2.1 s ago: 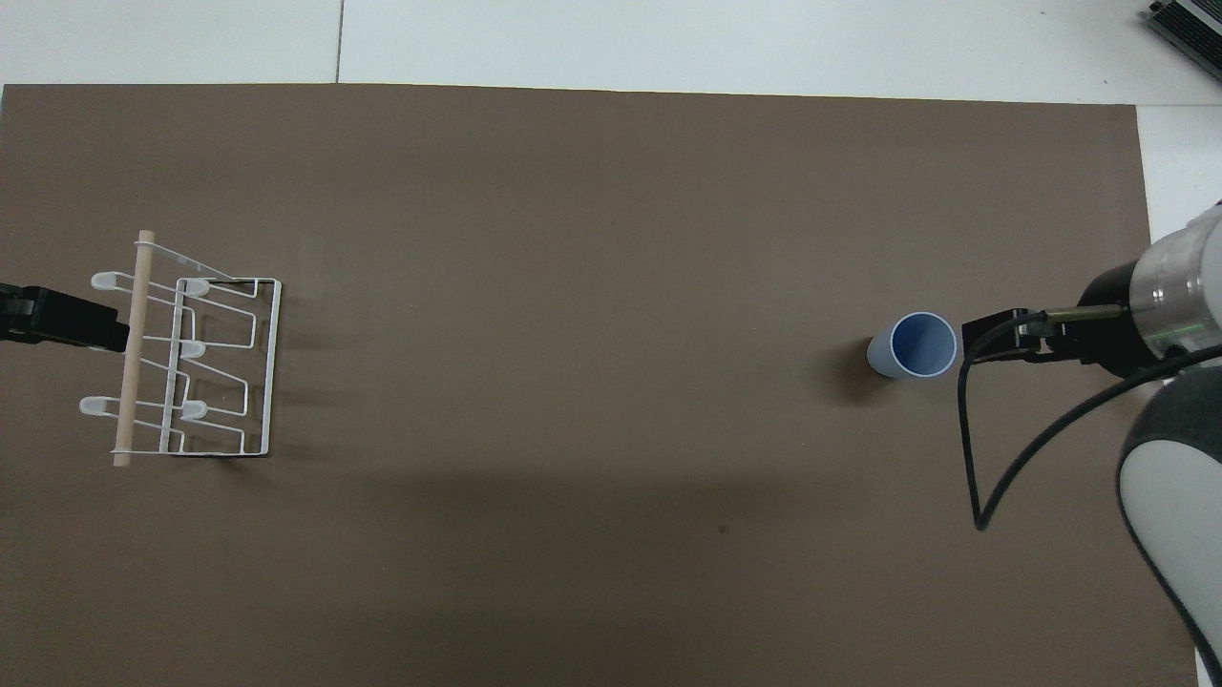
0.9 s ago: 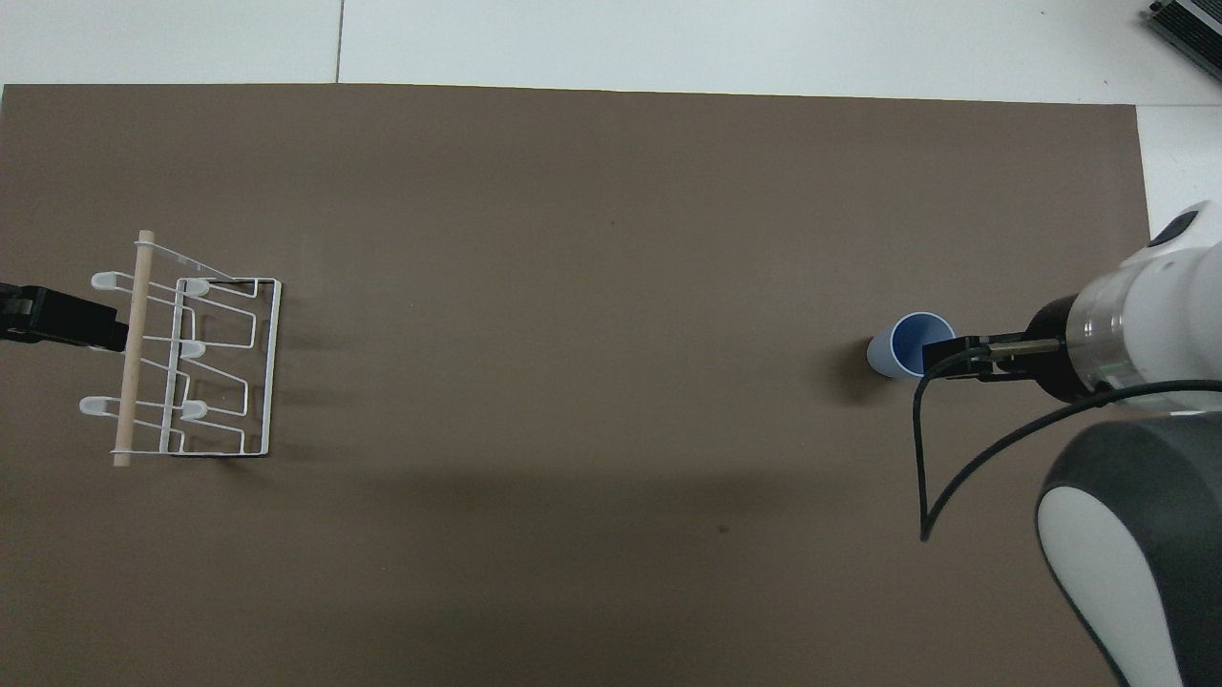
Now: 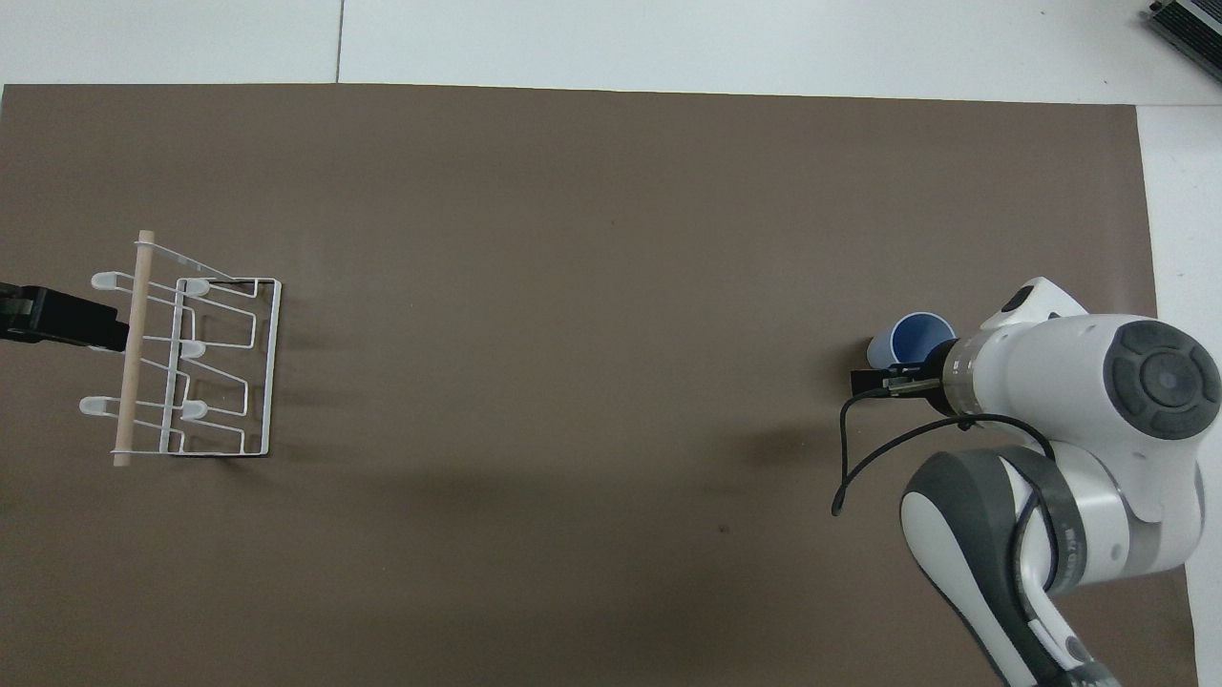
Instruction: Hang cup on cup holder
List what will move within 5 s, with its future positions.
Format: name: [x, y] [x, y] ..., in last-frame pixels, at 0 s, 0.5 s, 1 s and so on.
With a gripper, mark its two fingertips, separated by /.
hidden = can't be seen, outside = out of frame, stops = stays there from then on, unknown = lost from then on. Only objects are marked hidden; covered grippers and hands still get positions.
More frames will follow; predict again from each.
blue plastic cup: [913, 345] [913, 345] [913, 345] [912, 346] [909, 349] [913, 347] [944, 342] [983, 353] [928, 347] [737, 354] [536, 382]
robot's left gripper: [111, 334]/outside [108, 333]/outside [108, 333]/outside [110, 333]/outside [110, 334]/outside [114, 335]/[3, 324] [115, 335]/[4, 324] [132, 337]/[22, 323] [149, 339]/[39, 323] [169, 349]/[67, 321] [195, 373]/[122, 303]
robot's right gripper: [941, 373]/[864, 379] [930, 352]/[857, 357] [917, 351]/[848, 355] [906, 350]/[852, 353] [880, 350]/[876, 350] [881, 348]/[877, 348] [912, 336]/[907, 337] [984, 359]/[978, 360] [906, 350]/[900, 350] [721, 344]/[717, 345] [525, 365]/[520, 363]

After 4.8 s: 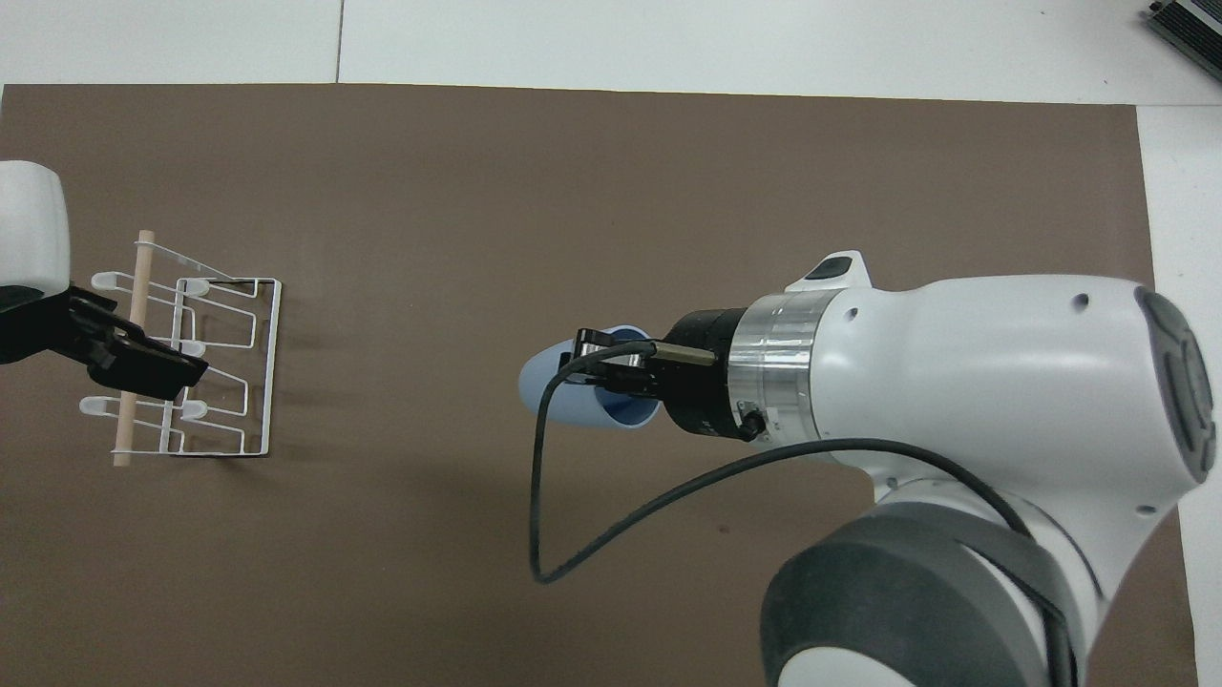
blue plastic cup: [588, 378] [425, 389] [389, 384] [390, 384] [393, 384] [395, 386] [393, 390] [389, 394] [382, 396] [332, 373] [252, 343]
robot's left gripper: [188, 367]/[101, 313] [221, 399]/[181, 304] [277, 412]/[263, 306] [308, 424]/[308, 313] [346, 443]/[353, 327] [370, 452]/[382, 332] [377, 453]/[389, 331] [381, 433]/[389, 338] [369, 441]/[377, 342] [309, 412]/[314, 318] [230, 378]/[227, 294]
robot's right gripper: [574, 368]/[569, 367] [430, 357]/[426, 352] [406, 342]/[403, 336] [407, 343]/[404, 336] [410, 344]/[407, 338] [407, 348]/[404, 342] [406, 349]/[403, 343] [403, 354]/[400, 348] [423, 371]/[398, 315] [448, 378]/[402, 306] [609, 341]/[539, 336]

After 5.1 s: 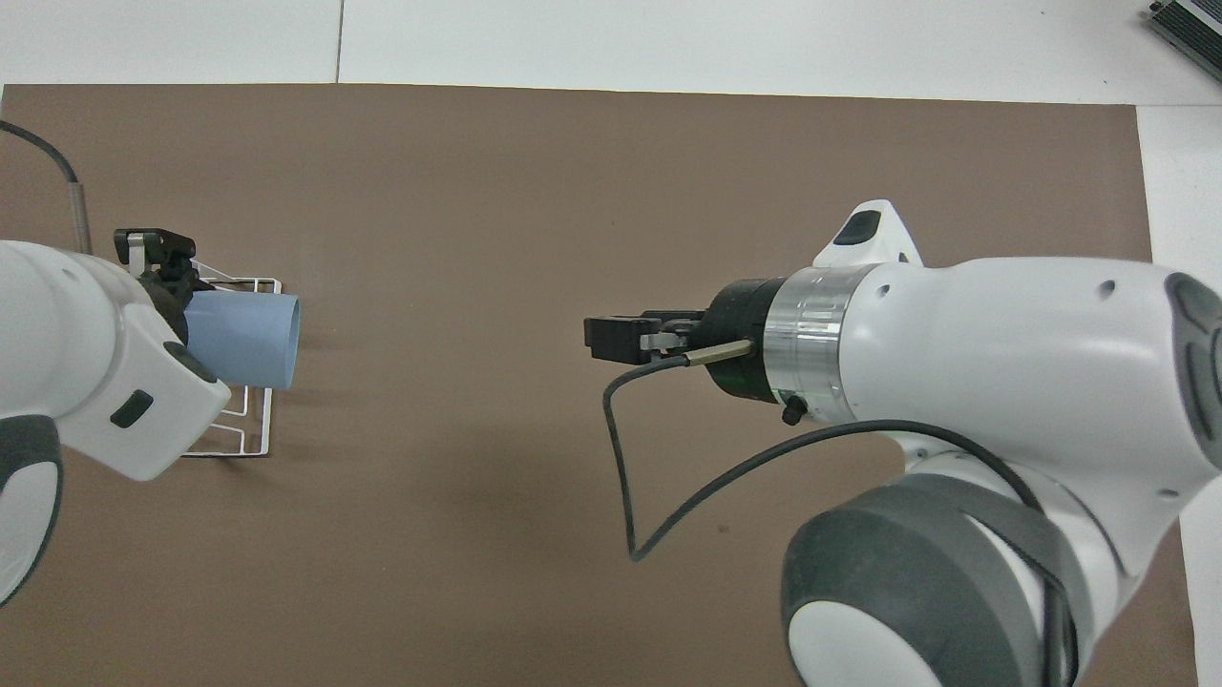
blue plastic cup: [233, 338] [199, 338] hidden [158, 280] [150, 270] [150, 268] [152, 269] [152, 269] [157, 267] hidden [236, 302]
robot's left gripper: [205, 374]/[200, 291] [159, 377]/[147, 300] [138, 332]/[134, 260] [130, 303]/[135, 233] [121, 300]/[129, 231] [121, 296]/[129, 229] [118, 296]/[127, 230] [114, 296]/[124, 230] [118, 293]/[129, 228] [114, 303]/[127, 220] [101, 311]/[111, 227]
robot's right gripper: [661, 327]/[591, 331] [823, 309]/[746, 326] [922, 338]/[842, 344] [963, 362]/[879, 362] [989, 355]/[903, 355] [1066, 318]/[983, 323] [1160, 309]/[1070, 316] [1198, 300]/[1094, 311] [1156, 307]/[1058, 318] [1143, 316]/[1048, 325] [1143, 316]/[1048, 325]

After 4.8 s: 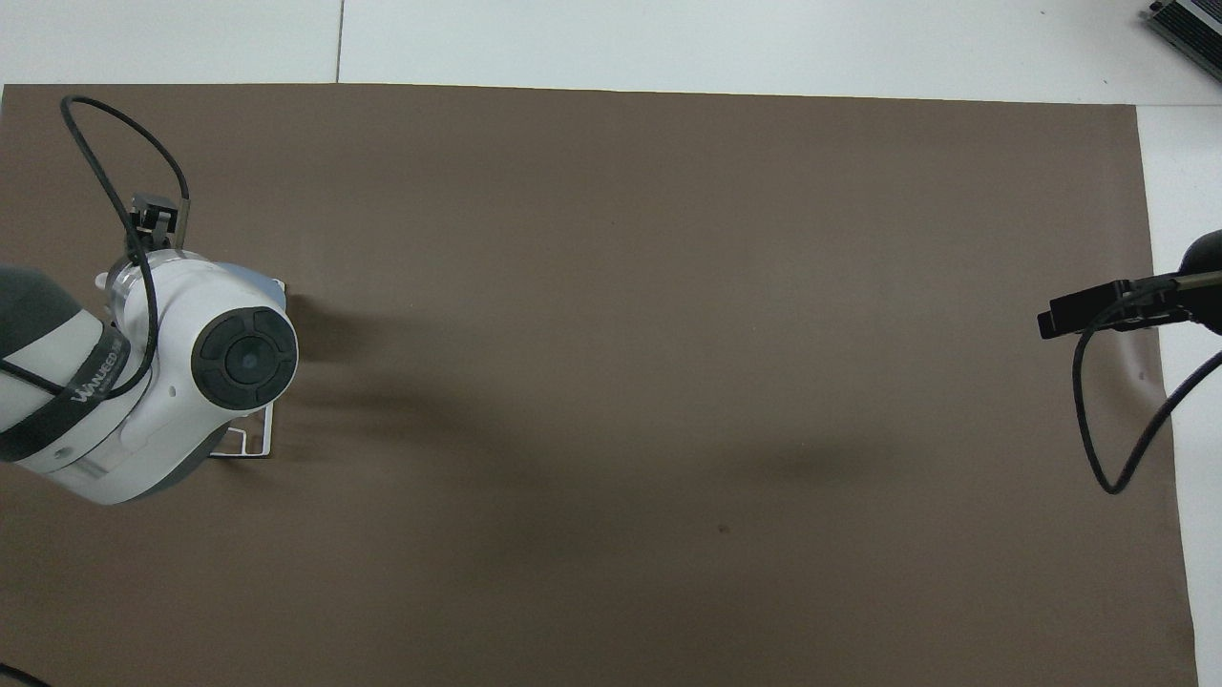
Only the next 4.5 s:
robot's left gripper: [113, 303]/[126, 220] [116, 340]/[106, 253] [171, 393]/[111, 316] [164, 367]/[65, 302] [152, 344]/[41, 319] [140, 356]/[26, 345] [116, 349]/[4, 343] [105, 328]/outside [114, 333]/outside unknown

